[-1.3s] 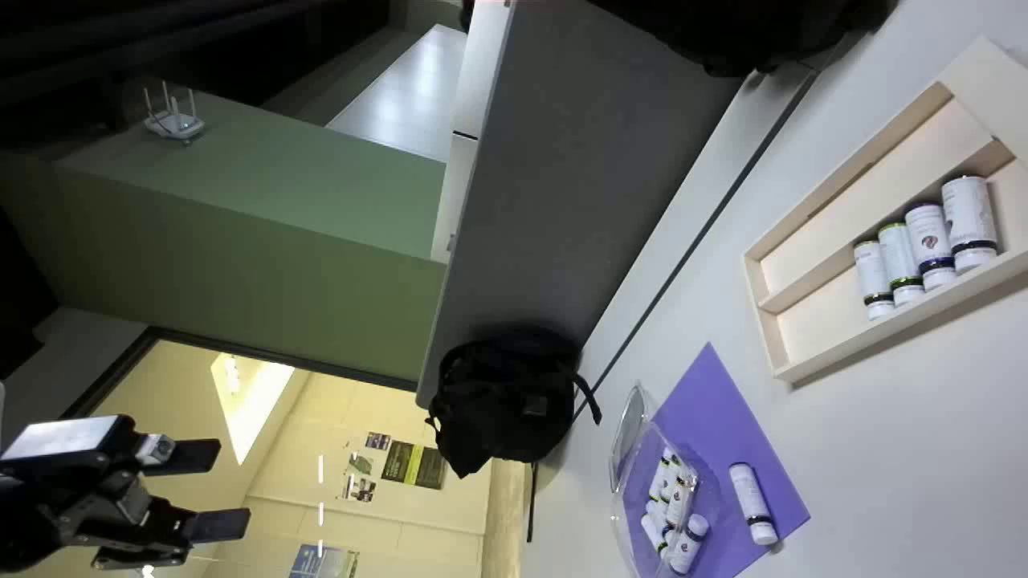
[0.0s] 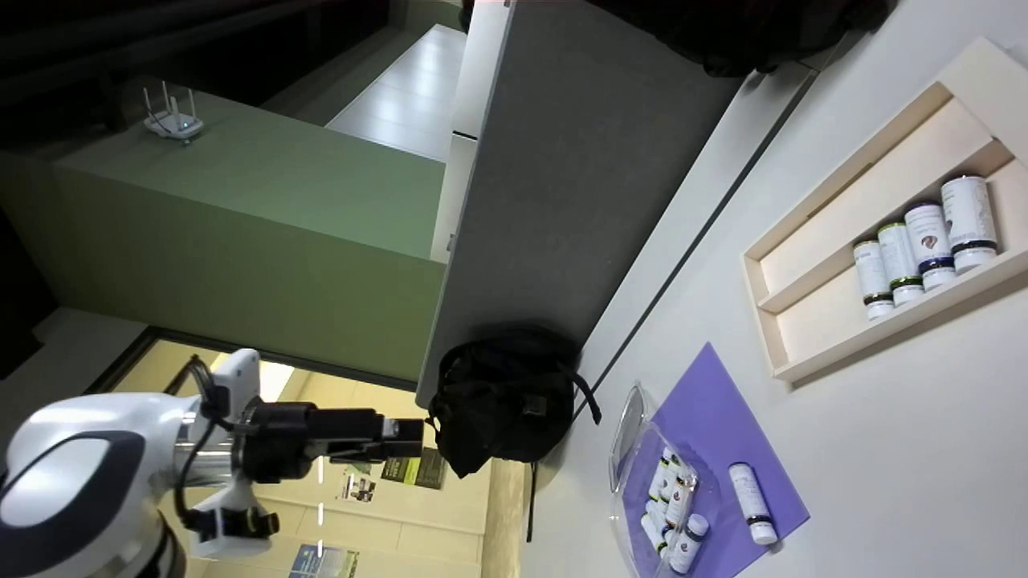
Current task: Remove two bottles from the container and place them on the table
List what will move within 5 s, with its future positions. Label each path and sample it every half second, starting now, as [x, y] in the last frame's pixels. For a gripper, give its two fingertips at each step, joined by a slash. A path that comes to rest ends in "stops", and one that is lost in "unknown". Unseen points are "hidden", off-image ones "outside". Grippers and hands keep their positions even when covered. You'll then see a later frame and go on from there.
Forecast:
white bottle with orange band: [679, 499] [679, 499] [679, 499] [679, 499] [679, 499] [679, 499] [679, 499] [683, 498] [686, 499] [647, 495] [674, 466]
white bottle with green band: [671, 487] [671, 487] [671, 487] [671, 487] [671, 487] [671, 487] [671, 487] [675, 487] [678, 487] [639, 480] [664, 458]
gripper: [421, 427]/[420, 445] [443, 435]/[438, 448] [472, 438]/[460, 440] [574, 478]/[552, 455] [665, 527]/[637, 490] [667, 522]/[637, 485] [693, 510]/[658, 477] [701, 494]/[673, 474] [704, 492]/[680, 475] [663, 482]/[643, 467] [681, 441]/[660, 444]

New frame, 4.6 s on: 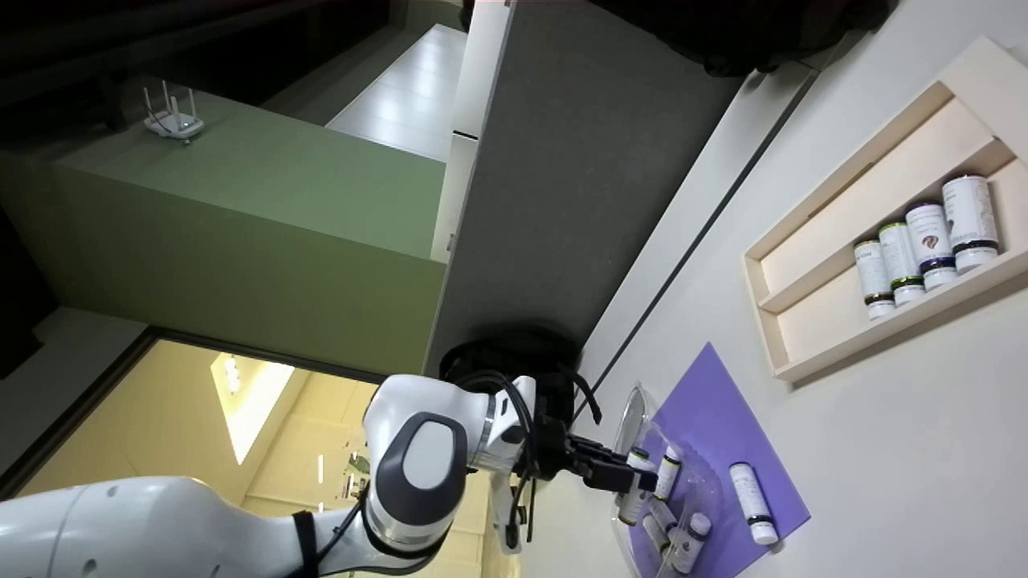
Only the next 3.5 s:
white bottle with orange band: [638, 495] [683, 459] [728, 424] [752, 404] [757, 421] [771, 434] [792, 424] [806, 417]
white bottle with green band: [630, 478] [673, 452] [716, 427] [739, 412] [741, 428] [753, 441] [772, 434] [785, 429]
gripper: [653, 480]/[634, 466] [702, 430]/[679, 439] [760, 368]/[741, 400] [755, 363]/[737, 396] [756, 380]/[735, 413] [767, 410]/[739, 440] [778, 397]/[735, 441] [754, 380]/[712, 432]

